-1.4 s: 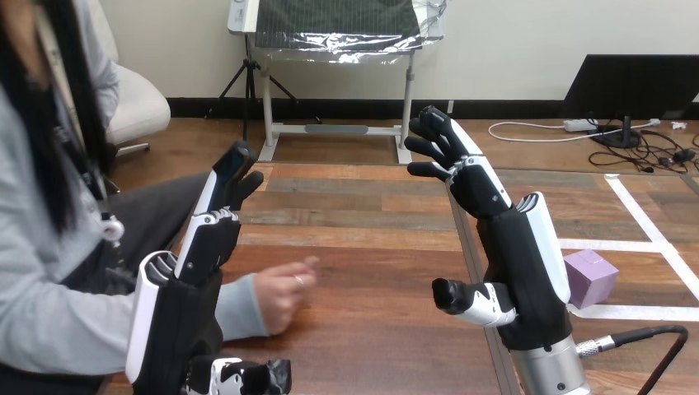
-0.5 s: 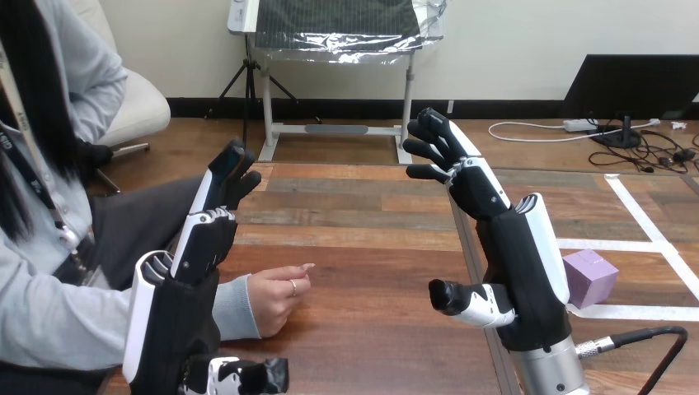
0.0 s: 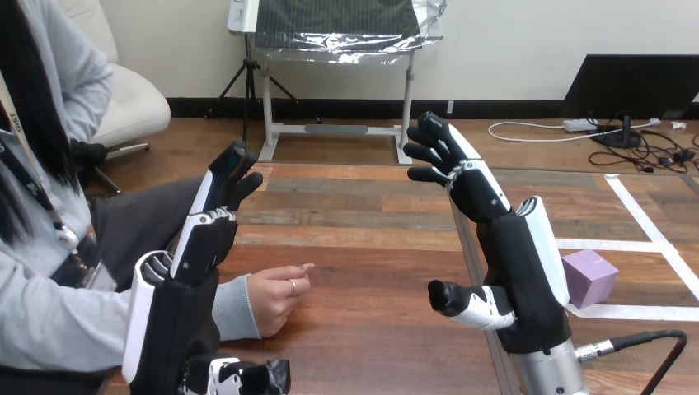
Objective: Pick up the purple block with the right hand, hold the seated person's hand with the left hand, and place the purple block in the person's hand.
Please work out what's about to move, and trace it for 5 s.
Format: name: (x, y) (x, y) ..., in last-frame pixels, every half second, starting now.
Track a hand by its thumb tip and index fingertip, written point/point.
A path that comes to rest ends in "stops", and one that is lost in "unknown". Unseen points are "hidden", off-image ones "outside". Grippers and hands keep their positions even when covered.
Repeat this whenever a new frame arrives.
left robot hand: (285, 373)/(240, 146) (284, 368)/(235, 143) (283, 362)/(230, 140) (282, 355)/(227, 138) (283, 342)/(230, 141) (284, 328)/(234, 144) (284, 317)/(235, 146) (278, 316)/(230, 145) (282, 316)/(234, 146) stops
right robot hand: (431, 292)/(422, 116) (434, 288)/(424, 118) (436, 284)/(425, 121) (442, 274)/(433, 121) (460, 239)/(462, 109) (478, 205)/(490, 98) (496, 173)/(519, 86) (512, 153)/(547, 75) (517, 148)/(559, 80) (518, 153)/(564, 93) (514, 168)/(565, 115)

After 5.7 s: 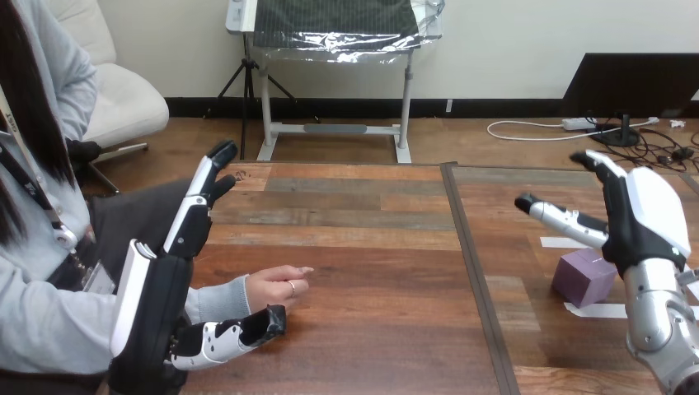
purple block: (585, 277) (585, 277) (585, 277) (585, 277) (585, 277) (585, 277) (585, 277) (585, 277) (586, 278) (590, 286) (593, 298)
left robot hand: (282, 318)/(232, 144) (277, 321)/(222, 144) (276, 326)/(217, 148) (274, 329)/(214, 147) (270, 330)/(209, 144) (270, 332)/(211, 146) (267, 336)/(208, 147) (265, 340)/(206, 144) (263, 344)/(206, 141) (259, 350)/(200, 141) (255, 356)/(203, 148)
right robot hand: (518, 201)/(572, 156) (525, 217)/(578, 182) (533, 219)/(584, 195) (538, 228)/(589, 209) (538, 237)/(591, 219) (540, 247)/(593, 228) (538, 256)/(592, 234) (531, 271)/(587, 241) (527, 289)/(583, 250) (538, 295)/(576, 260) (541, 296)/(571, 274)

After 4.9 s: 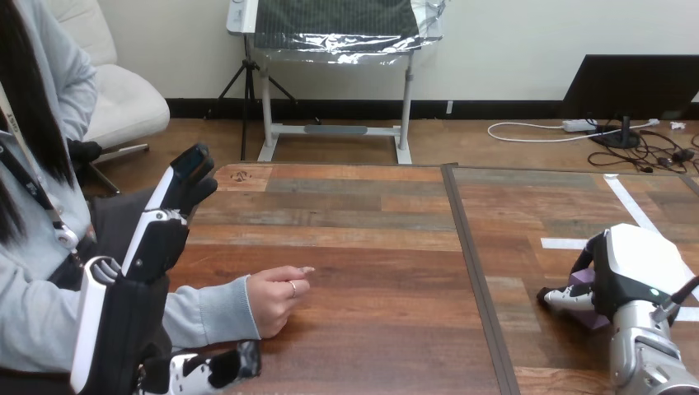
purple block: (593, 298) (594, 299) (594, 300) (590, 299) (583, 296) (570, 292) (555, 279) (545, 264) (531, 252) (521, 240) (513, 232)
left robot hand: (256, 356)/(203, 147) (254, 359)/(200, 150) (254, 362)/(198, 152) (263, 359)/(203, 153) (269, 355)/(213, 158) (273, 354)/(216, 158) (279, 354)/(221, 161) (284, 342)/(225, 168) (287, 332)/(225, 173) (291, 325)/(221, 174) (298, 331)/(229, 189)
right robot hand: (541, 296)/(571, 274) (541, 295)/(572, 276) (539, 294)/(571, 277) (533, 292)/(564, 276) (525, 289)/(557, 275) (513, 284)/(545, 270) (502, 268)/(534, 257) (493, 248)/(526, 241) (486, 229)/(516, 228) (480, 212)/(507, 216) (481, 196)/(502, 207)

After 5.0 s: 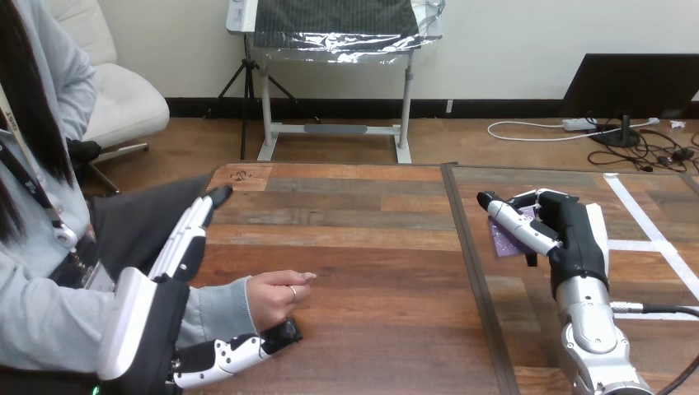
purple block: (513, 232) (511, 235) (504, 233) (499, 226) (498, 217) (499, 211) (501, 213) (503, 220) (502, 222) (498, 224) (489, 232)
left robot hand: (298, 331)/(229, 189) (281, 335)/(221, 201) (260, 327)/(207, 197) (242, 319)/(201, 196) (220, 330)/(204, 220) (214, 340)/(208, 237) (218, 338)/(216, 252) (219, 332)/(214, 258) (216, 330)/(208, 263) (213, 328)/(203, 267) (211, 325)/(204, 268)
right robot hand: (481, 196)/(502, 207) (486, 194)/(503, 208) (486, 190)/(501, 206) (484, 181)/(499, 200) (483, 171)/(498, 189) (486, 165)/(499, 182) (489, 167)/(501, 183) (491, 171)/(503, 189) (491, 173)/(503, 190) (488, 175)/(500, 193) (478, 182)/(492, 201)
human hand: (316, 275)/(307, 289) (316, 275)/(307, 289) (319, 278)/(309, 291) (325, 285)/(312, 296) (324, 288)/(311, 298) (325, 290)/(311, 299) (325, 292)/(312, 300) (324, 293)/(311, 301) (323, 292)/(310, 300) stops

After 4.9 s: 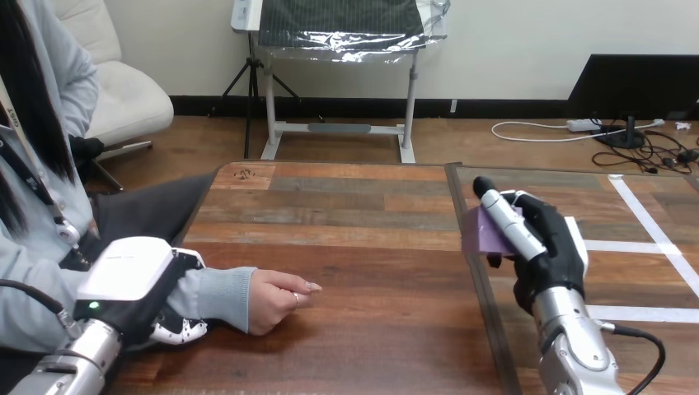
purple block: (489, 231) (487, 232) (488, 234) (484, 235) (477, 237) (467, 240) (457, 243) (448, 243) (430, 242) (405, 240) (382, 241)
left robot hand: (211, 325)/(203, 267) (211, 325)/(205, 268) (210, 326)/(204, 268) (210, 326)/(204, 269) (214, 325)/(207, 268) (223, 322)/(214, 266) (234, 320)/(223, 261) (244, 318)/(233, 255) (254, 312)/(242, 246) (264, 301)/(252, 236) (272, 295)/(260, 232)
right robot hand: (478, 181)/(493, 201) (476, 183)/(490, 203) (477, 184)/(491, 203) (473, 186)/(488, 205) (464, 188)/(479, 206) (450, 192)/(467, 209) (438, 196)/(456, 211) (431, 196)/(448, 213) (413, 194)/(431, 211) (383, 191)/(403, 205) (358, 194)/(380, 205)
human hand: (321, 287)/(309, 297) (320, 286)/(308, 296) (320, 285)/(308, 296) (322, 275)/(320, 295) (323, 266)/(337, 303) (327, 257)/(355, 311) (335, 249)/(367, 309) (342, 242)/(378, 301) (353, 230)/(388, 291) (361, 216)/(397, 280) (361, 215)/(405, 272)

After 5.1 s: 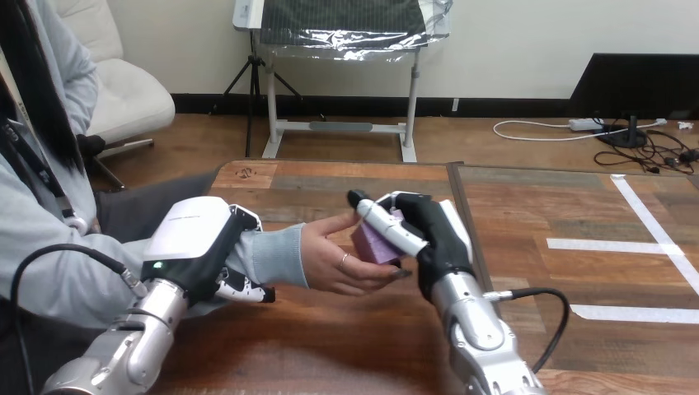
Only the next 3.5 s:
purple block: (378, 241) (372, 242) (369, 242) (368, 241) (368, 241) (368, 241) (367, 240) (368, 230)
left robot hand: (273, 295)/(261, 231) (276, 296)/(264, 233) (278, 297)/(266, 234) (280, 296)/(267, 234) (283, 296)/(270, 234) (284, 294)/(271, 233) (287, 291)/(275, 230) (296, 283)/(288, 218)
right robot hand: (353, 195)/(376, 205) (344, 197)/(367, 205) (339, 199)/(364, 206) (339, 196)/(363, 205) (342, 193)/(363, 203) (345, 191)/(363, 202) (348, 185)/(360, 199) (349, 178)/(347, 194)
human hand: (360, 215)/(406, 271) (357, 218)/(399, 263) (355, 220)/(394, 263) (354, 220)/(393, 262) (355, 219)/(393, 262) (356, 219)/(394, 262) (357, 217)/(394, 260) (355, 208)/(391, 251)

